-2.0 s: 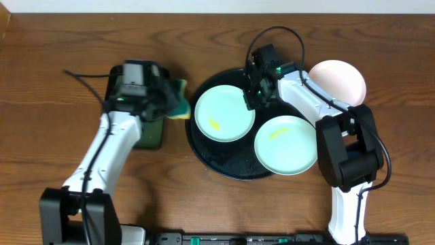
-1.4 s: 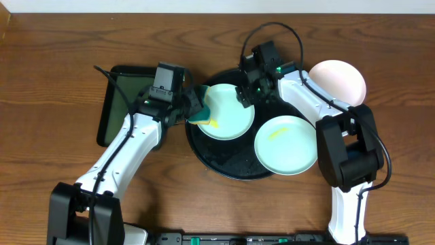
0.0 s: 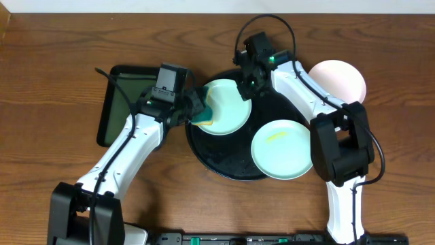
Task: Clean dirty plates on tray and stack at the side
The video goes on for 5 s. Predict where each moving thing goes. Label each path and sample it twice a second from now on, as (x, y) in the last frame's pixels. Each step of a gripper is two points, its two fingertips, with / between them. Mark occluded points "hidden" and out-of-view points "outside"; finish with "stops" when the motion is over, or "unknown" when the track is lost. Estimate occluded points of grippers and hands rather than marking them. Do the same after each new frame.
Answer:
green and yellow sponge: (200, 105) (203, 99) (213, 102) (212, 103) (211, 105) (217, 107) (228, 112) (217, 109) (207, 105) (226, 112) (205, 110)
robot's left gripper: (198, 102)/(199, 101) (199, 96)/(200, 95) (209, 98)/(210, 97) (220, 102)/(221, 101) (210, 106)/(211, 106) (200, 98)/(201, 97) (226, 108)/(227, 108) (204, 109)/(205, 109) (202, 99)/(203, 99) (223, 109)/(224, 109) (195, 109)/(196, 108)
robot's right gripper: (245, 91)/(245, 91) (245, 100)/(257, 96) (250, 101)/(250, 100) stops

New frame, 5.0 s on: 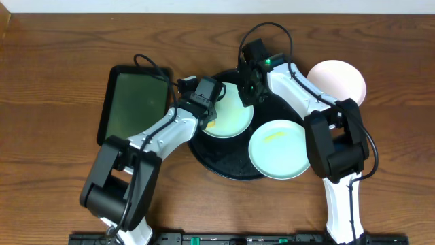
green and yellow sponge: (205, 110) (184, 103) (156, 104) (129, 104) stops
mint green plate: (224, 110) (224, 109) (233, 87) (243, 65) (247, 78) (290, 61) (324, 77) (337, 85) stops
robot's left gripper: (195, 109)/(196, 108) (177, 88)/(178, 87) (133, 95)/(134, 94) (117, 101)/(118, 101) stops
robot's right gripper: (248, 100)/(248, 100) (250, 97)/(250, 97) (259, 58)/(259, 58) (247, 45)/(247, 45) (245, 60)/(245, 60) (325, 49)/(325, 49) (376, 78)/(376, 78) (354, 84)/(372, 94) (332, 93)/(365, 109) (314, 141)/(329, 153) (295, 165)/(309, 182)

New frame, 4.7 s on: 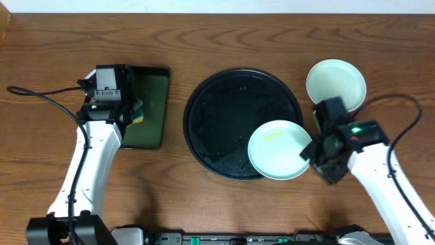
mint green plate: (280, 150) (280, 150) (279, 150) (267, 137) (258, 133) (249, 131) (241, 129) stops
robot's right gripper: (308, 159)/(322, 173) (292, 169)/(306, 185) (294, 174)/(297, 179) (292, 165)/(292, 165) (265, 113)/(265, 113) (261, 130)/(264, 130) (266, 120)/(274, 121) (262, 124)/(268, 125) (259, 125)/(288, 126) (262, 118)/(283, 114) (261, 123)/(273, 119)

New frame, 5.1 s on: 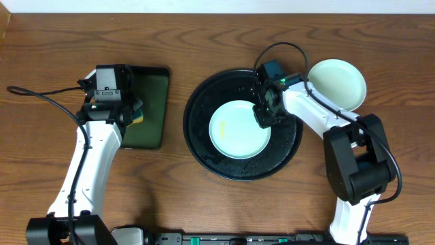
green and yellow sponge: (130, 106) (131, 107) (135, 103) (138, 102) (139, 103) (140, 105) (138, 101) (172, 107) (207, 112) (224, 118) (220, 117)
mint green plate: (240, 129) (240, 129) (240, 130) (241, 130) (241, 130) (241, 130) (241, 130) (236, 128) (231, 125) (231, 124) (230, 122)
robot's left gripper: (118, 103)/(119, 102) (120, 104)/(121, 103) (123, 99)/(124, 98) (132, 101)/(133, 100) (131, 99)/(132, 98) (132, 102)/(133, 101) (128, 97)/(129, 97) (156, 89)/(157, 89) (205, 107)/(207, 107) (225, 116)/(226, 116) (204, 114)/(205, 113)
robot's right gripper: (262, 123)/(270, 120) (266, 121)/(268, 121) (268, 123)/(268, 123) (268, 123)/(268, 123) (267, 123)/(267, 123) (267, 122)/(267, 122) (267, 122)/(267, 122) (260, 120)/(260, 120) (258, 117)/(258, 117) stops

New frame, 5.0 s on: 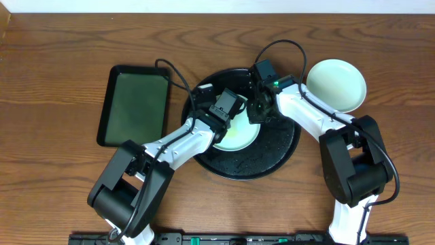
green and yellow sponge: (220, 117) (222, 110) (230, 118) (220, 120) (197, 111) (155, 98) (138, 100) stops
mint green plate: (230, 122) (228, 120) (228, 120) (227, 120) (231, 120) (245, 102) (248, 80) (259, 92) (281, 68) (338, 67) (345, 81)
robot's left gripper: (205, 114)/(207, 114) (215, 105)/(216, 105) (231, 116)/(232, 116) (200, 113)/(201, 113) (182, 90)/(183, 90) (148, 91)/(149, 90) (129, 97)/(130, 96) stops
robot's right gripper: (258, 117)/(258, 117) (257, 117)/(257, 117) (256, 117)/(256, 117) (256, 118)/(256, 118) (257, 118)/(257, 118) (267, 84)/(267, 84) (253, 60)/(253, 60) (251, 66)/(251, 66) (296, 49)/(296, 49) (383, 65)/(383, 65) (362, 72)/(382, 80)

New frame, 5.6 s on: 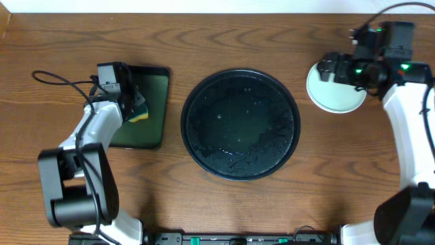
robot's left gripper: (128, 100)/(129, 99) (111, 101)/(131, 86) (96, 136)/(120, 118) stops
robot's right gripper: (315, 65)/(346, 70) (281, 74)/(318, 68) (293, 123)/(333, 111) (294, 148)/(332, 137) (296, 154)/(333, 143) (301, 144)/(338, 135) (312, 139)/(348, 133) (320, 140)/(356, 137) (313, 142)/(349, 136) (311, 143)/(347, 138) (310, 144)/(345, 139)

